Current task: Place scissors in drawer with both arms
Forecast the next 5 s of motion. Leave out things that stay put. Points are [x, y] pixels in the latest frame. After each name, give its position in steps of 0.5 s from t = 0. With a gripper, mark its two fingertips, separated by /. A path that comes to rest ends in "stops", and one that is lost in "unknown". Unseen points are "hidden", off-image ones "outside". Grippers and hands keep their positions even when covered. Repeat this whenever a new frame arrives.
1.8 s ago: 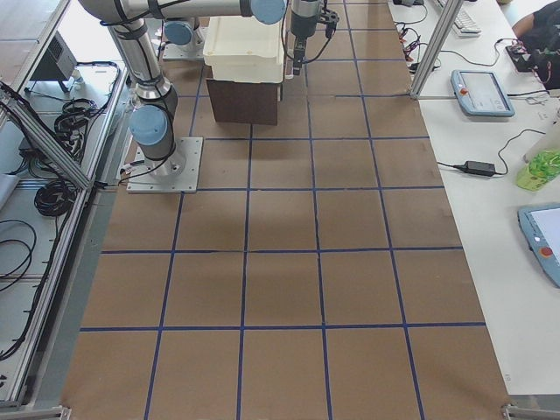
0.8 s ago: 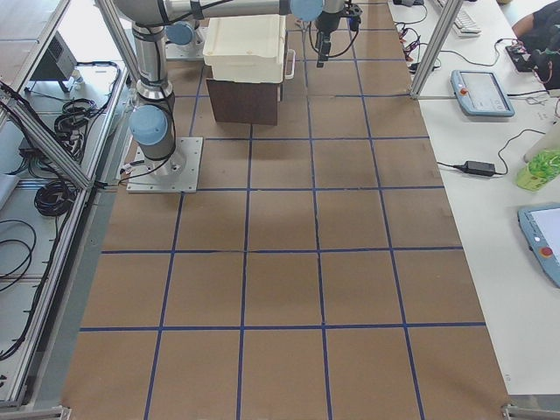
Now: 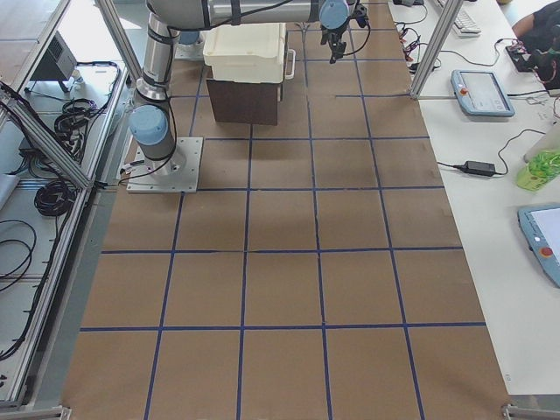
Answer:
wooden drawer with white handle: [267, 68] [267, 68] [267, 68] [267, 68] [267, 68] [267, 68] [267, 68] [267, 68] [269, 68] [273, 68] [279, 68]
robot's left gripper: outside outside/[291, 1] [306, 2]/[292, 8] [305, 12]/[289, 15] [308, 20]/[291, 21] [308, 25]/[292, 25] [311, 27]/[295, 28] [311, 29]/[296, 30] [310, 30]/[298, 31] stops
robot's right gripper: [321, 47]/[330, 64] [310, 56]/[326, 71] [303, 61]/[321, 74] [296, 62]/[314, 75] [290, 67]/[308, 79] [288, 69]/[306, 82] [287, 71]/[305, 83] [288, 71]/[307, 83] [292, 71]/[310, 82] [298, 71]/[317, 82] [304, 71]/[323, 82]

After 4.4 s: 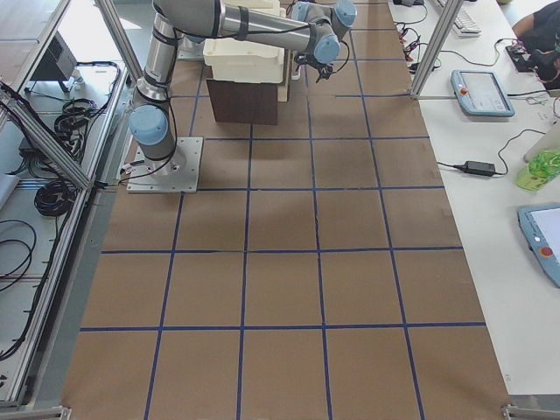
wooden drawer with white handle: [272, 68] [277, 68] [282, 68] [285, 69] [288, 69] stops
robot's right gripper: [296, 71]/[315, 82] [303, 71]/[321, 81] [307, 72]/[325, 82] [310, 72]/[328, 82] [312, 71]/[331, 81] [318, 69]/[337, 79] [320, 69]/[339, 79] [324, 69]/[344, 80] [332, 64]/[351, 76] [322, 58]/[340, 74] [308, 58]/[324, 77]

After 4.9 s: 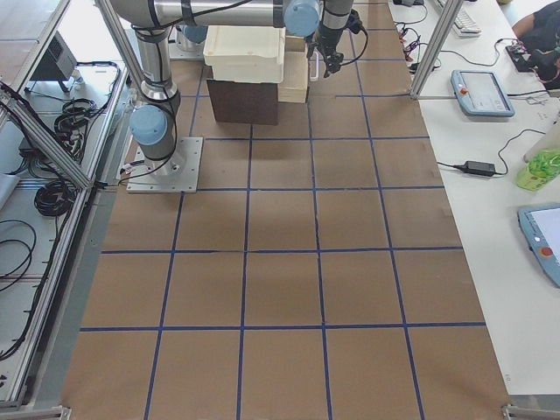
scissors: hidden hidden hidden hidden hidden hidden hidden [296, 46] [294, 57] [292, 65] [292, 65]
robot's left gripper: [309, 26]/[304, 26] [310, 25]/[304, 25] [311, 22]/[305, 23] [313, 12]/[306, 13] [312, 2]/[305, 3] [314, 10]/[306, 11] [309, 27]/[302, 28] [306, 39]/[298, 40] [303, 46]/[295, 46] [308, 43]/[289, 43] [313, 20]/[292, 23]
robot's right gripper: [310, 58]/[326, 76] [305, 58]/[317, 78] [304, 58]/[314, 78] [301, 55]/[308, 75] [300, 54]/[307, 74] [301, 54]/[308, 74] [302, 54]/[308, 74] [301, 54]/[308, 74] [303, 55]/[307, 75] [304, 57]/[303, 75] [304, 57]/[303, 75]

